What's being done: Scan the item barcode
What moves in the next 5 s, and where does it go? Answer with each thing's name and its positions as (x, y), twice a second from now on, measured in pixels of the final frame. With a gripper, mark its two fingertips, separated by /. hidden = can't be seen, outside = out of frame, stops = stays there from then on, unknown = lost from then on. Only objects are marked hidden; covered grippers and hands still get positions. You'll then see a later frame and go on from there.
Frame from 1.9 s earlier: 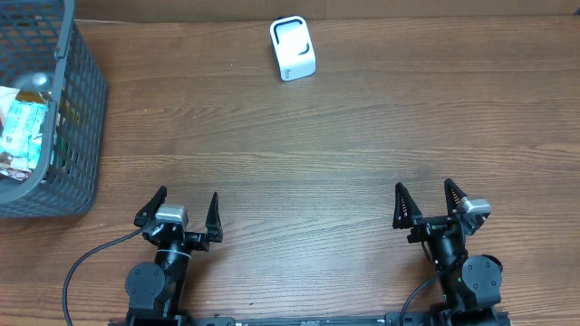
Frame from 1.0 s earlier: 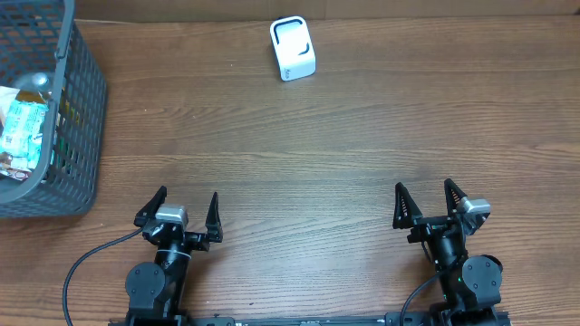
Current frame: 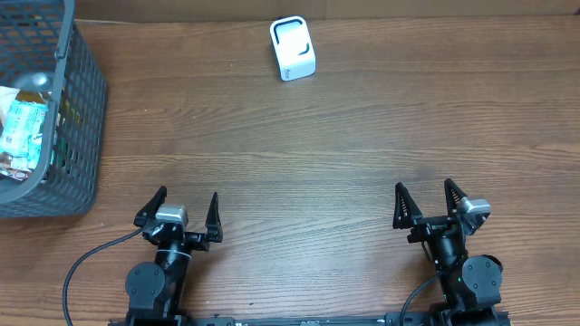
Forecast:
robot's left gripper: (167, 189)/(214, 193) (167, 189)/(214, 193) (167, 189)/(214, 193) (167, 189)/(214, 193) (167, 189)/(214, 193) (167, 189)/(214, 193) (154, 173)/(210, 187) outside/(128, 243) outside outside outside/(19, 30)

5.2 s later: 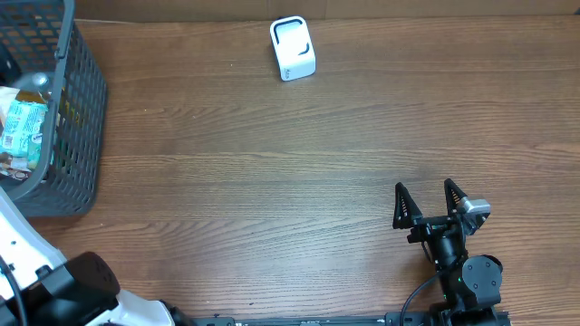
small teal carton: (35, 149) (35, 149) (35, 149) (35, 149) (35, 149) (34, 150) (36, 135) (128, 154) (262, 220) (270, 222) hidden
white jar with green lid: hidden hidden hidden hidden hidden hidden hidden (106, 43) (258, 77) (322, 129) (353, 147)
robot's left gripper: outside/(9, 56) outside/(36, 110) (24, 161)/(67, 136) (28, 158)/(69, 134) (41, 166)/(80, 142) (53, 165)/(77, 150) outside/(26, 102) (94, 47)/(127, 34) (253, 77)/(285, 75) (316, 131)/(344, 125) (339, 146)/(366, 142)

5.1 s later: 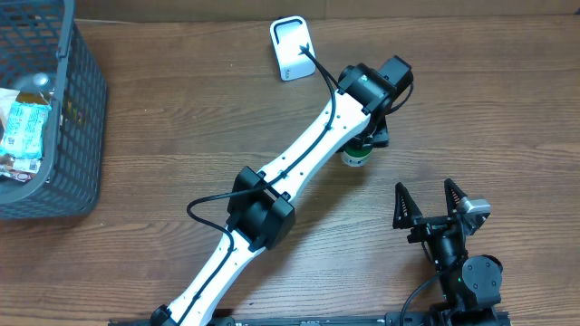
robot's left gripper: (344, 147)/(371, 143) (350, 150)/(377, 146) (345, 157)/(380, 153) (325, 129)/(370, 119) (293, 109)/(339, 110) (299, 139)/(347, 145) (237, 209)/(284, 198) (259, 234)/(295, 215) (266, 241)/(304, 222) (264, 239)/(298, 221) (267, 230)/(285, 220)

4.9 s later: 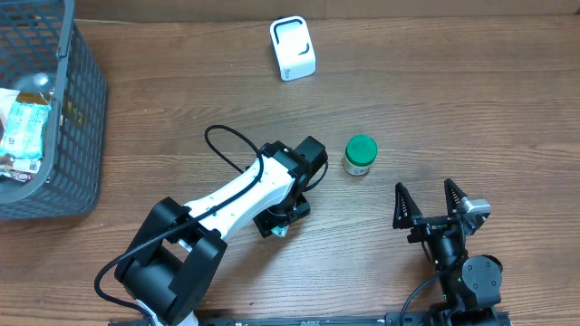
small teal carton: (276, 224) (283, 212) (301, 201) (302, 200) (300, 200) (296, 200) (292, 199) (288, 196) stops
robot's left gripper: (265, 231)/(287, 219) (277, 212)/(289, 209) (290, 185)/(310, 183) (290, 187)/(310, 184) (297, 192)/(320, 189) (291, 202)/(313, 198) (277, 200)/(301, 196) (287, 183)/(309, 185) (287, 190)/(307, 191) (287, 194)/(303, 195) (288, 195)/(300, 195)

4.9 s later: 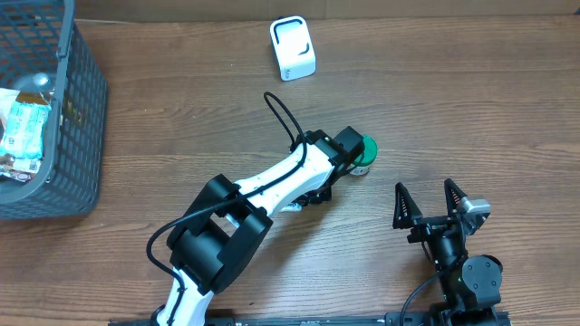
small teal carton: (288, 196) (288, 196) (313, 168) (322, 166) (332, 164) (338, 163) stops
robot's left gripper: (289, 195)/(300, 195) (292, 195)/(293, 195) (317, 162)/(318, 162) (336, 154)/(336, 154) (334, 162)/(334, 162) (335, 164)/(339, 162) (330, 165)/(344, 161) (313, 151)/(337, 145) (215, 36)/(261, 38) (36, 8)/outside outside/(21, 25)

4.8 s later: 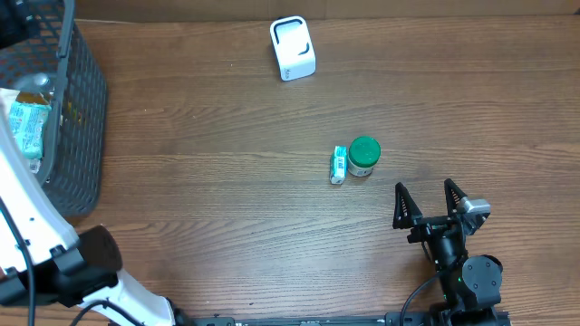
yellow bottle with silver cap: (51, 96) (51, 96) (51, 96) (50, 95) (46, 90) (72, 80) (106, 69) (189, 87) (267, 118) (292, 134) (295, 140)
robot's left gripper: outside/(19, 7) outside/(45, 48) (18, 92)/(59, 73) (41, 105)/(73, 91) (46, 97)/(60, 90) outside (41, 55)/(56, 41) (174, 86)/(190, 76) (262, 114)/(276, 106) (285, 124)/(298, 118) (286, 132)/(299, 127)

